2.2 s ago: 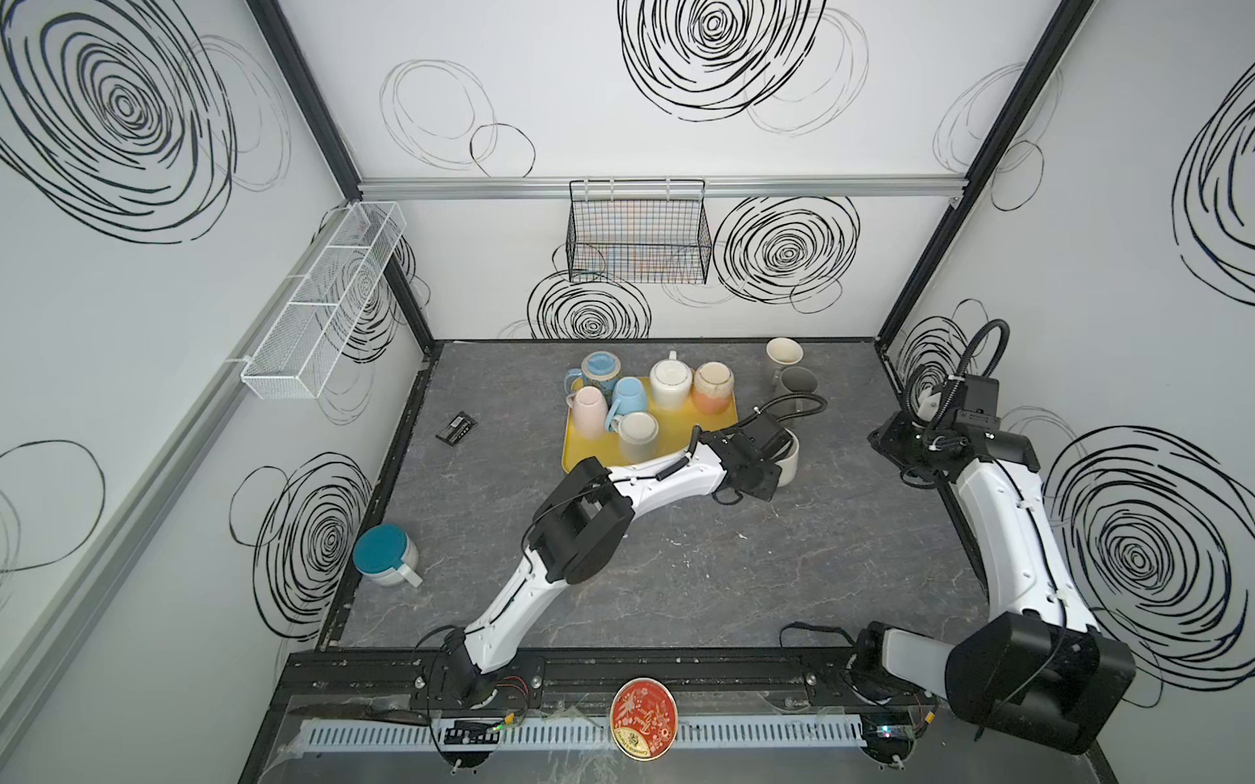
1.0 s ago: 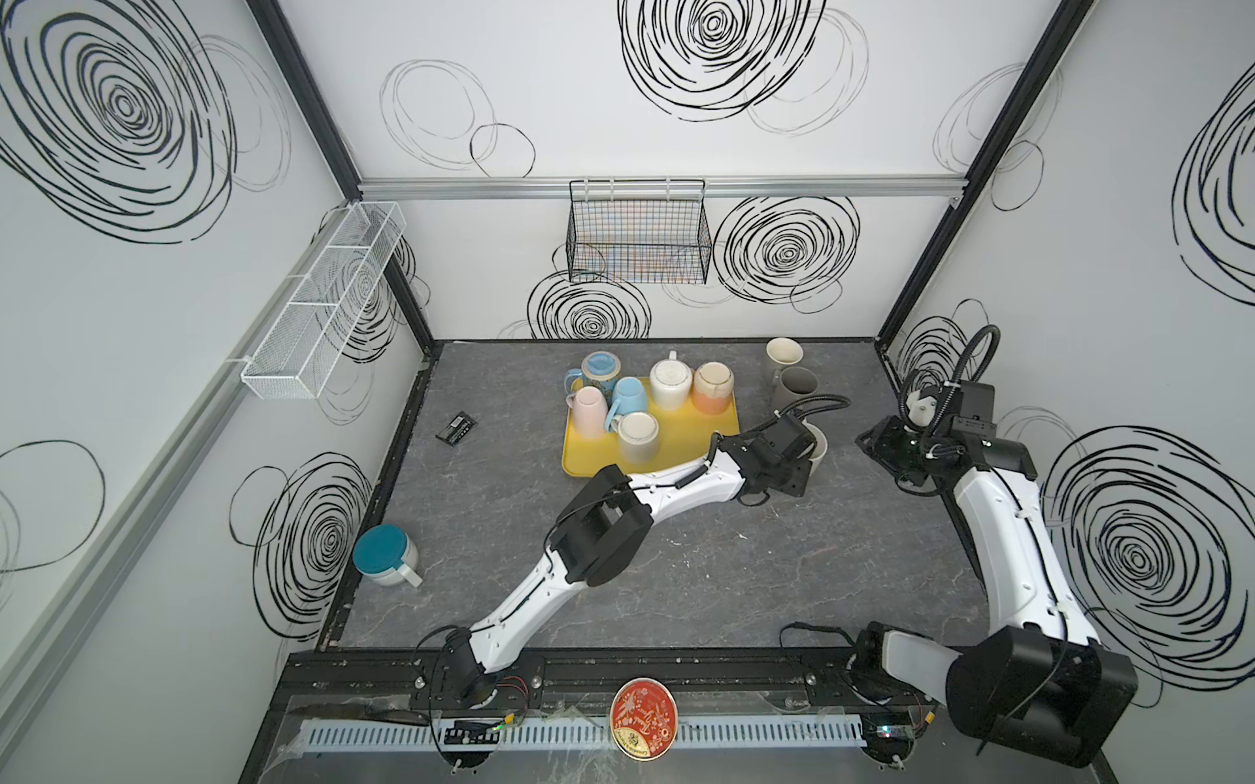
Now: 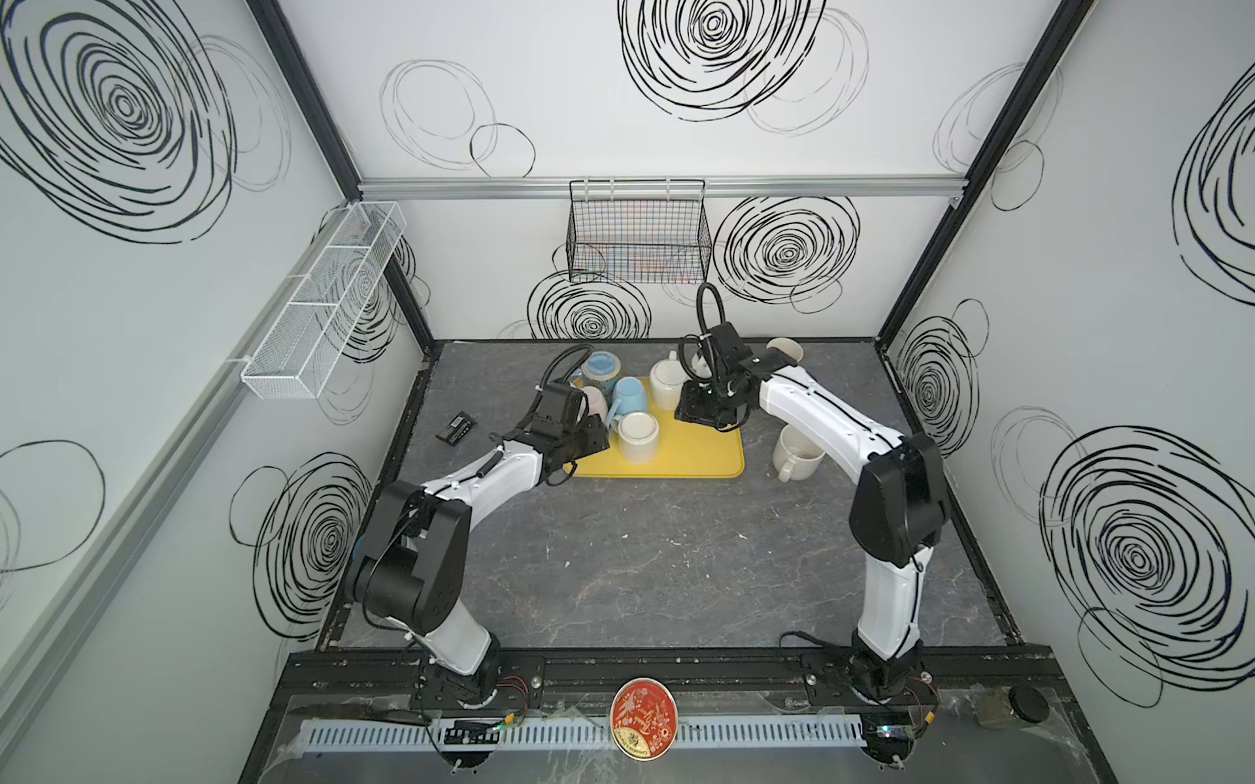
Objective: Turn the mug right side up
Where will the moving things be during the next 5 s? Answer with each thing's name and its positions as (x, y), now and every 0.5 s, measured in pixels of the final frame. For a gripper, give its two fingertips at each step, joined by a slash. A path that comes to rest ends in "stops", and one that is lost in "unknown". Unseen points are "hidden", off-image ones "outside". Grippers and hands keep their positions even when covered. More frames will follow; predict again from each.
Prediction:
white mug with red interior: (637, 435) (651, 435) (684, 435) (687, 435) (699, 437) (703, 435) (706, 435) (708, 435) (708, 435) (708, 433) (697, 411)
robot's left gripper: (587, 436)/(610, 429) (625, 428)/(640, 419) (658, 404)/(675, 398) (659, 425)/(674, 420) (696, 461)/(710, 457) (666, 456)/(680, 451) (656, 458)/(670, 452) (650, 462)/(665, 456) stops
robot's right gripper: (676, 413)/(693, 416) (681, 437)/(699, 440) (692, 435)/(710, 440) (685, 455)/(703, 461) (695, 427)/(715, 433) (684, 445)/(709, 448) (692, 447)/(709, 448) (700, 447)/(708, 447) stops

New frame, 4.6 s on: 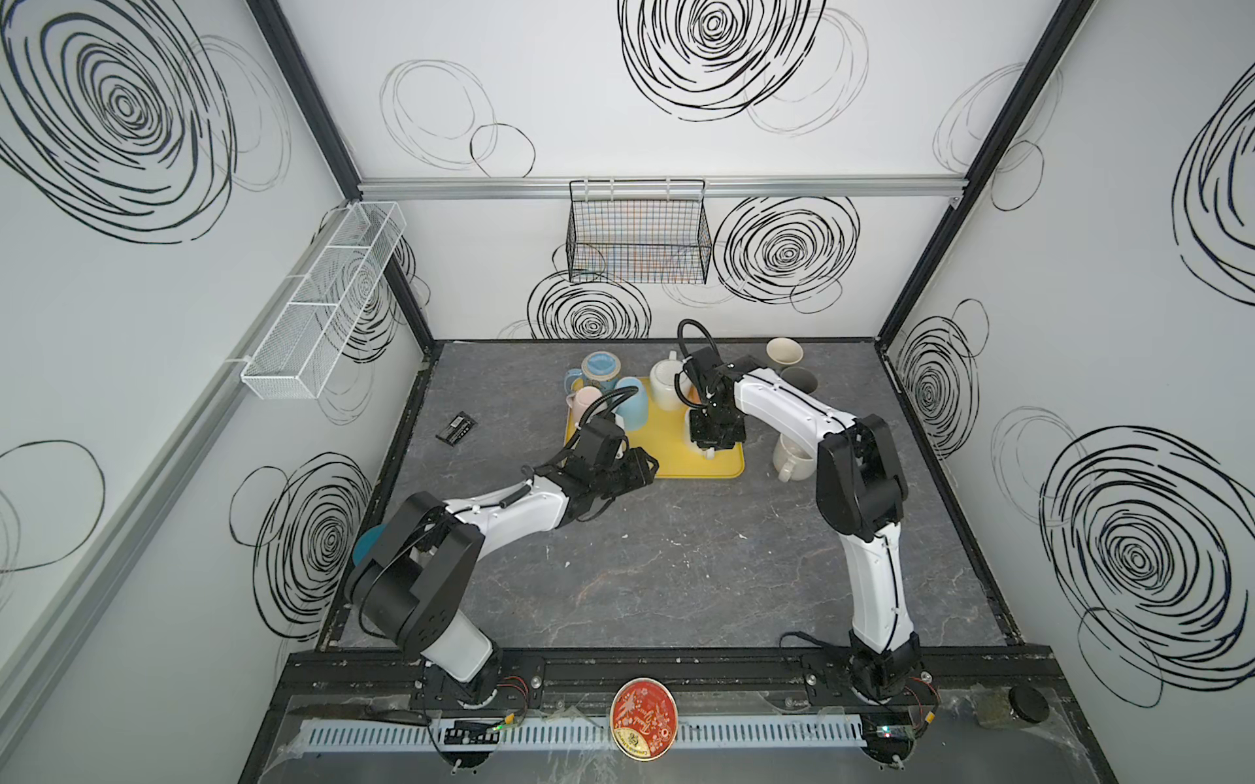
white mug with red interior: (708, 433) (695, 406) (680, 378) (637, 341) (631, 327) (626, 314) (626, 314) (650, 333) (717, 415) (784, 496) (819, 531)
robot's left gripper: (643, 468)/(659, 462) (641, 465)/(656, 459) (624, 432)/(641, 424) (610, 385)/(617, 373) (616, 372)/(618, 361) (624, 350)/(623, 347) (619, 347)/(617, 344) (632, 366)/(634, 363) (694, 422)/(700, 424) (765, 525)/(770, 530) (795, 532)/(800, 538)
robot's right gripper: (704, 445)/(713, 445) (702, 441)/(708, 441) (676, 403)/(681, 404) (645, 367)/(648, 368) (636, 358)/(638, 359) (632, 345)/(633, 346) (646, 332)/(654, 336) (700, 311)/(710, 316) (765, 332)/(777, 341) (805, 406)/(819, 413) (851, 441)/(864, 449)

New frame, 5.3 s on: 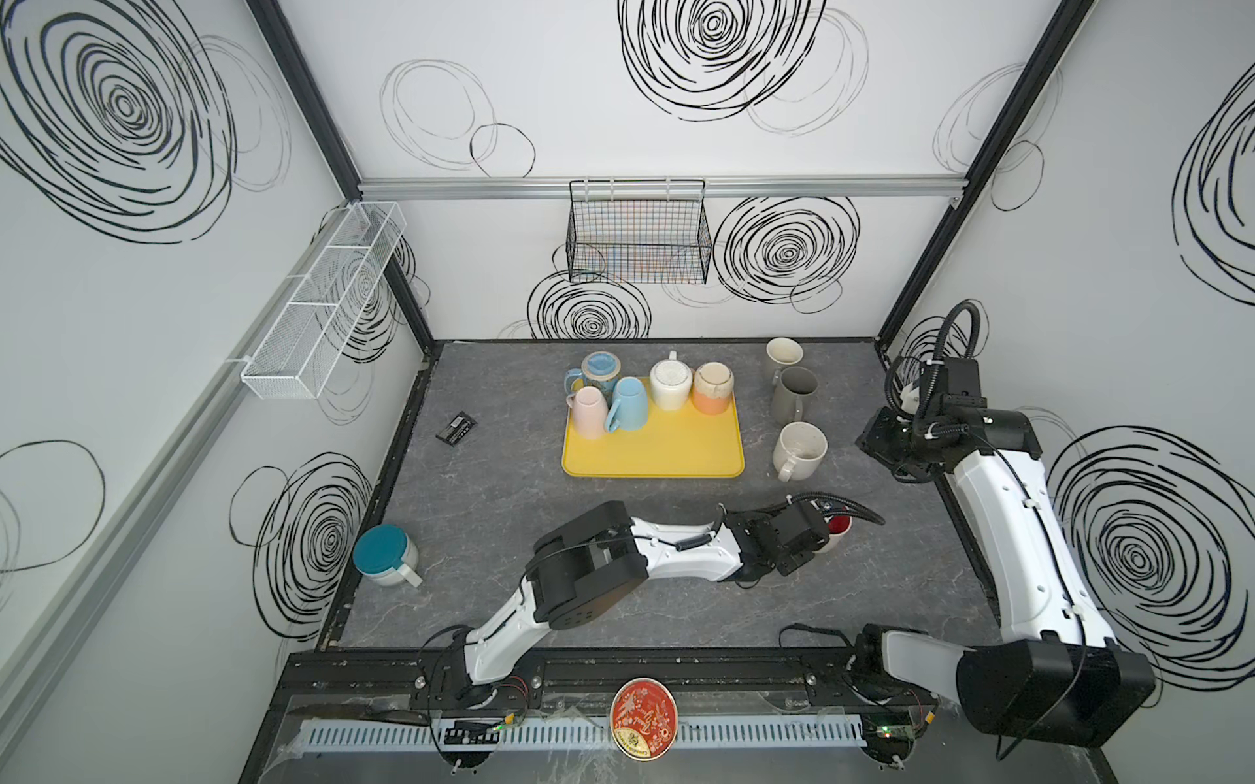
white mug with red interior: (824, 525) (806, 500) stops
orange and cream mug: (714, 388) (714, 388) (714, 388) (714, 388) (714, 388) (714, 388) (714, 388) (702, 390) (674, 394) (659, 398) (659, 398)
yellow tray: (653, 429) (653, 429) (653, 429) (653, 429) (653, 429) (653, 429) (653, 429) (640, 430) (611, 434) (594, 437) (594, 437)
pink mug: (588, 412) (588, 412) (588, 412) (588, 412) (588, 412) (588, 412) (588, 412) (576, 412) (546, 416) (529, 419) (529, 419)
light blue mug: (627, 404) (627, 404) (627, 404) (627, 404) (627, 404) (627, 404) (627, 404) (616, 405) (587, 408) (571, 412) (571, 412)
blue and beige mug: (598, 372) (598, 372) (598, 372) (598, 372) (598, 372) (598, 372) (598, 372) (586, 373) (558, 377) (541, 380) (541, 380)
white ribbed mug: (671, 382) (671, 382) (671, 382) (671, 382) (671, 382) (671, 382) (671, 382) (659, 384) (631, 388) (616, 392) (616, 392)
robot's left gripper: (799, 522)/(803, 527) (782, 498)/(788, 503) (770, 488)/(789, 506) (688, 428)/(709, 434) (567, 433)/(589, 428) (557, 456)/(577, 451) (559, 456)/(569, 453) (548, 464)/(557, 460) (520, 481)/(528, 476) (492, 495)/(505, 484) (514, 471)/(530, 462)
robot's right gripper: (859, 442)/(872, 450) (856, 443)/(869, 452) (844, 443)/(857, 451) (778, 430)/(793, 436) (725, 423)/(744, 428) (722, 432)/(742, 436) (724, 444)/(740, 447) (720, 448)/(727, 448) (689, 454)/(695, 454) (664, 459)/(680, 458) (692, 385)/(708, 389)

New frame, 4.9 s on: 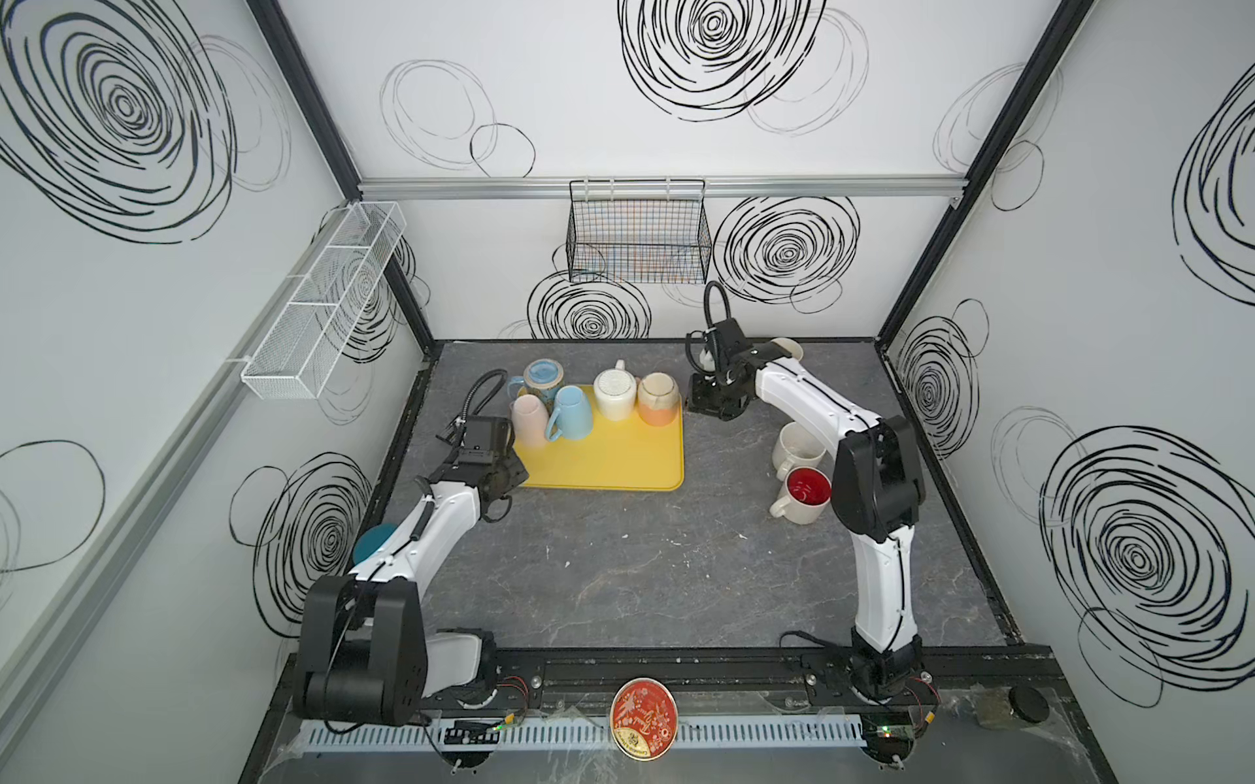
orange and cream mug: (659, 398) (659, 398) (643, 415) (620, 432) (609, 440) (608, 445) (614, 455) (626, 456) (629, 448) (632, 440) (633, 435)
robot's left gripper: (497, 477)/(513, 467) (579, 464)/(596, 459) (593, 465)/(609, 461) (578, 458)/(595, 453) (589, 466)/(604, 461) (586, 470)/(599, 463) (580, 463)/(593, 455) (588, 452)/(602, 444) (592, 490)/(605, 483) (609, 472)/(621, 465) (602, 453)/(614, 445)
robot's right gripper: (683, 405)/(700, 409) (677, 358)/(689, 362) (661, 380)/(668, 384) (636, 423)/(644, 426) (631, 385)/(639, 389) (616, 415)/(623, 417) (626, 434)/(633, 436) (648, 451)/(655, 452) (658, 424)/(663, 425) (649, 437)/(651, 437) (653, 449)/(664, 449)

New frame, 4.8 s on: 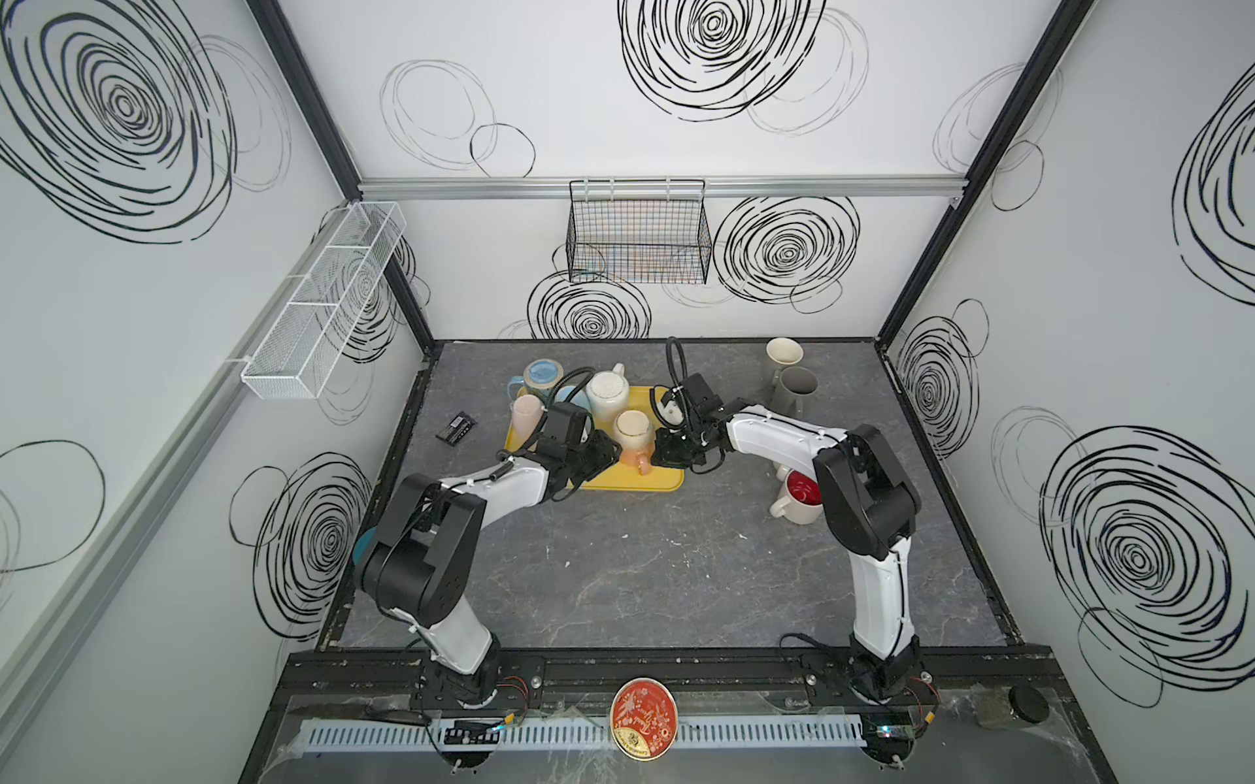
orange and cream mug: (633, 435) (633, 435) (633, 435) (633, 435) (636, 430) (633, 411) (620, 378) (611, 365) stops
robot's left gripper: (610, 454)/(622, 446) (577, 459)/(590, 449) (570, 475)/(584, 465) (568, 484)/(581, 474) (566, 484)/(581, 475) (565, 470)/(581, 459) (578, 426)/(584, 412) (588, 408)/(589, 396) (595, 409)/(595, 399) (606, 416)/(607, 406) (614, 404)/(615, 394)
robot's right gripper: (650, 458)/(653, 458) (642, 429)/(663, 427) (634, 467)/(656, 463) (632, 460)/(648, 457) (643, 460)/(650, 459) (639, 446)/(646, 445) (618, 403)/(623, 404) (601, 396)/(606, 397) (600, 401)/(604, 402) (611, 398)/(615, 399) (612, 393)/(616, 395)

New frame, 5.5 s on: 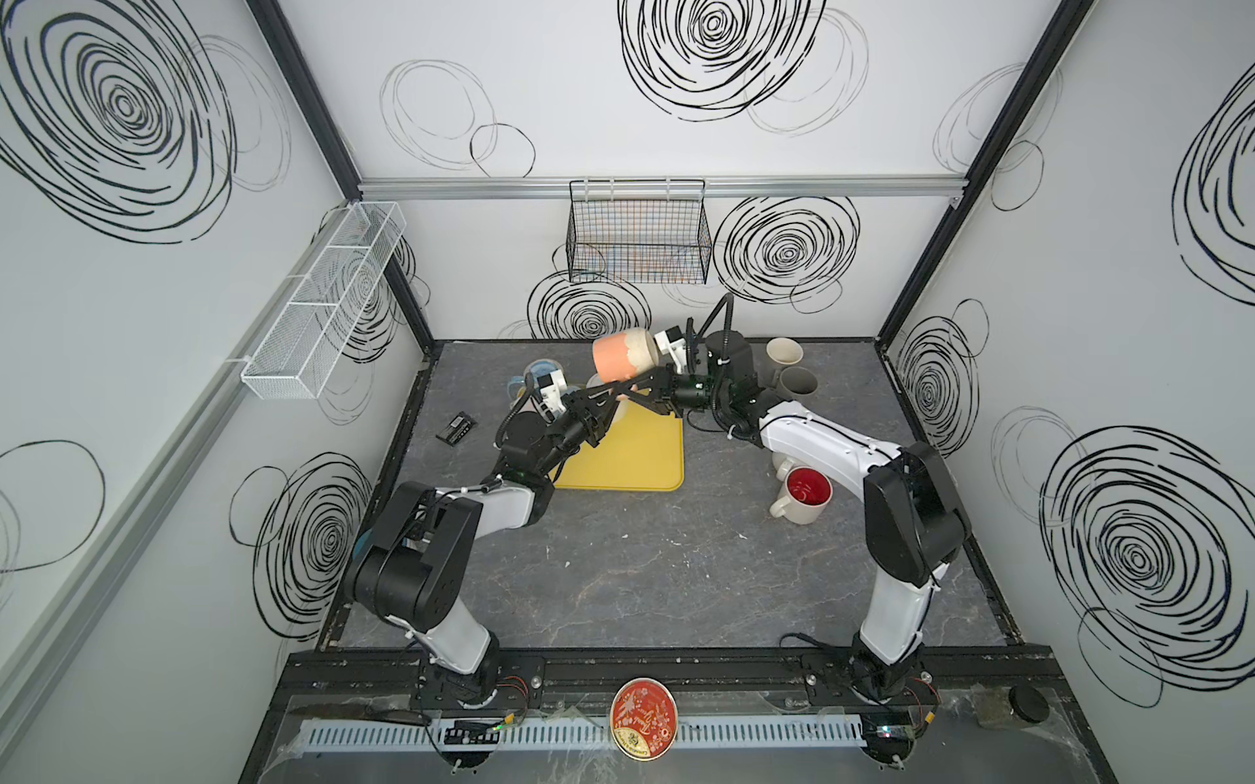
orange and cream mug: (625, 355) (669, 363) (688, 374) (696, 394) (710, 381) (720, 367) (716, 359) (722, 355) (720, 355) (720, 355) hidden
robot's left gripper: (621, 393)/(619, 388) (663, 398)/(662, 393) (681, 403)/(681, 397) (689, 411)/(691, 406) (706, 396)/(711, 393) (712, 378)/(719, 378) (710, 368)/(716, 369) (708, 359)/(719, 358) (706, 362)/(723, 362) (681, 342)/(701, 341) (572, 378)/(593, 373)
robot's right gripper: (619, 388)/(621, 390) (658, 391)/(665, 398) (688, 397)/(698, 406) (698, 380)/(710, 386) (741, 377)/(755, 383) (761, 391)/(778, 397) (761, 388)/(778, 394) (763, 389)/(779, 395) (762, 391)/(778, 398) (728, 398)/(744, 403) (668, 412)/(684, 414)

